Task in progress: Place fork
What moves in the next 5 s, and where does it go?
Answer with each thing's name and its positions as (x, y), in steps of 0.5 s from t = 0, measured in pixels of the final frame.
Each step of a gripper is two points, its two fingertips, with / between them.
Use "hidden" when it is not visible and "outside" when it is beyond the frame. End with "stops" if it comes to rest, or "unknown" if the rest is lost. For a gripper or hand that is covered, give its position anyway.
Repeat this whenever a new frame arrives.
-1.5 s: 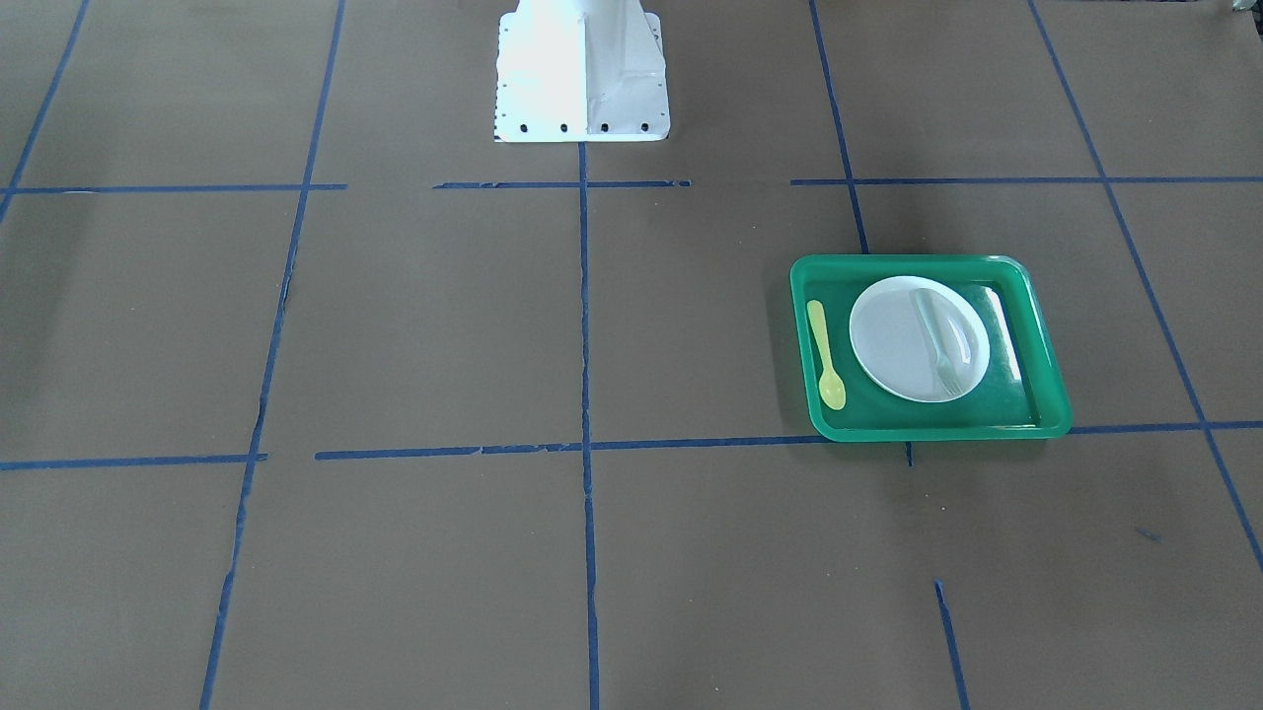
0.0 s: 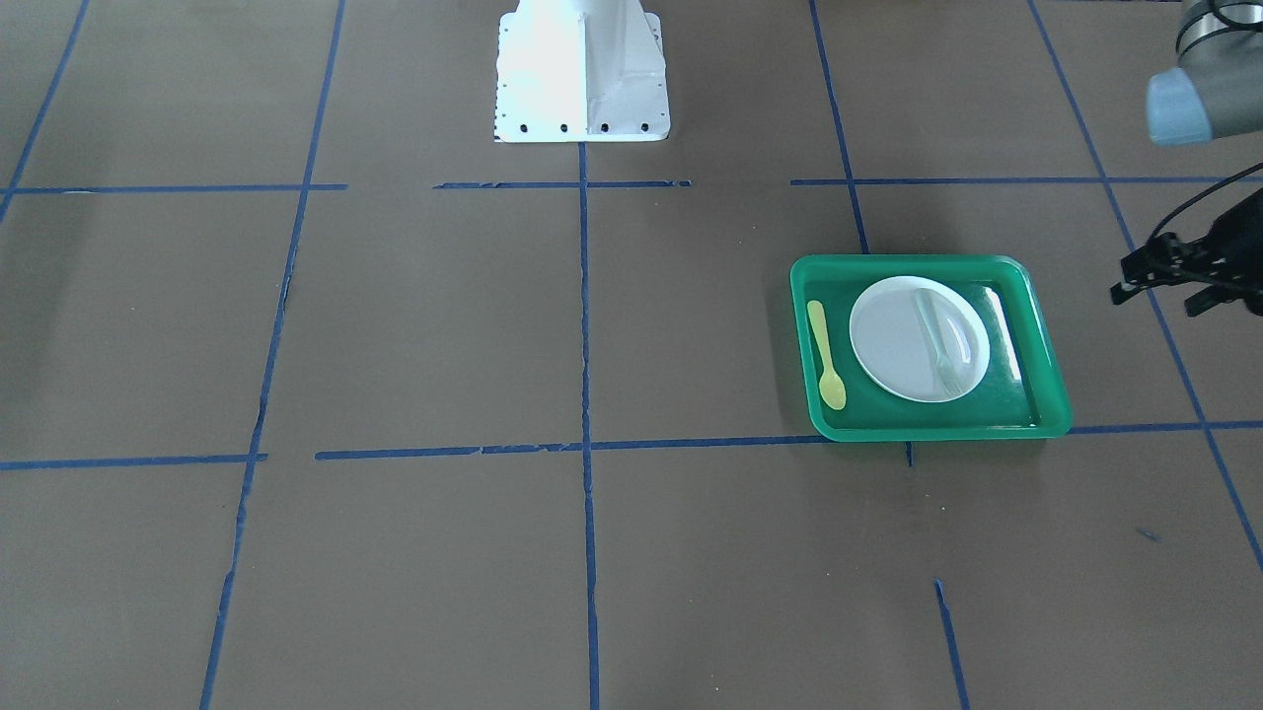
pale translucent plastic fork: (935, 339) (935, 339) (935, 339) (935, 339) (935, 338) (942, 337) (976, 334) (997, 336) (1005, 341) stops
robot's left gripper: (1185, 309)/(1116, 297) (1020, 327)/(958, 322) (975, 343)/(918, 341) (965, 351)/(917, 350) (943, 352)/(933, 352) (943, 346)/(933, 346) (974, 338)/(964, 338) (1006, 344)/(996, 344) (1015, 350)/(1006, 350) (1045, 355)/(1015, 356) (1162, 355)/(1109, 354)

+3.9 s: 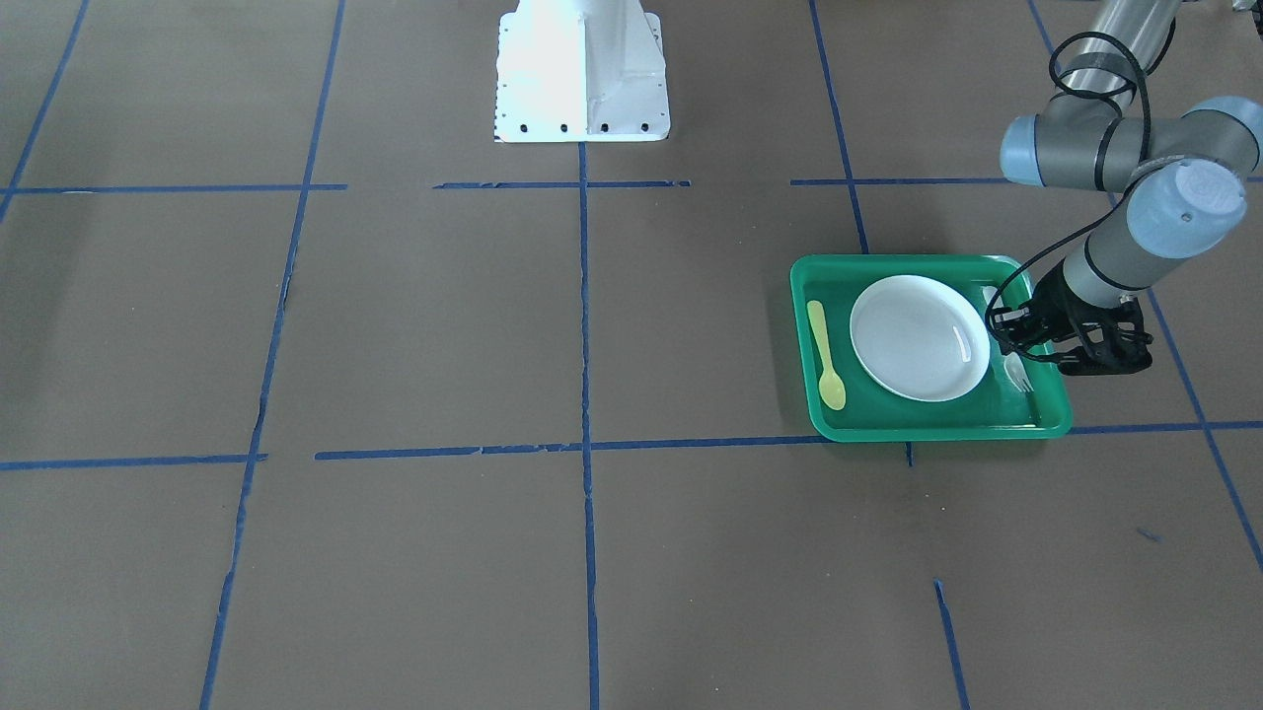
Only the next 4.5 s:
robot's left gripper: (1015, 349)/(1005, 349) (1037, 354)/(1013, 355) (1142, 357)/(1089, 356) outside outside outside outside outside outside outside

